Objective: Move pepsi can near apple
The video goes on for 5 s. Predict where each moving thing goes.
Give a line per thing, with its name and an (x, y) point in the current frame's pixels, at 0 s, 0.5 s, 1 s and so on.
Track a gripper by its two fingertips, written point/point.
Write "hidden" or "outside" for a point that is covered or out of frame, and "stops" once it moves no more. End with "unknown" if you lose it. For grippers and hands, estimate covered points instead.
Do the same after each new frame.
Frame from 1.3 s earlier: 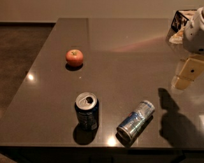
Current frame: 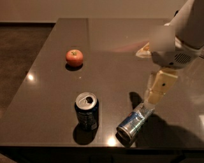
blue pepsi can: (87, 112) (87, 112) (87, 112) (87, 112) (87, 112) (87, 111) (89, 103) (91, 88) (90, 71) (89, 59) (91, 55)
robot gripper: (147, 105)/(136, 55) (127, 118)/(118, 64) (111, 126)/(104, 71) (98, 132)/(94, 75) (91, 139)/(87, 81) (85, 127)/(82, 88) (84, 112)/(84, 84) (86, 95)/(88, 70) (84, 76)/(87, 55) (83, 63)/(87, 45) (85, 59)/(89, 42)

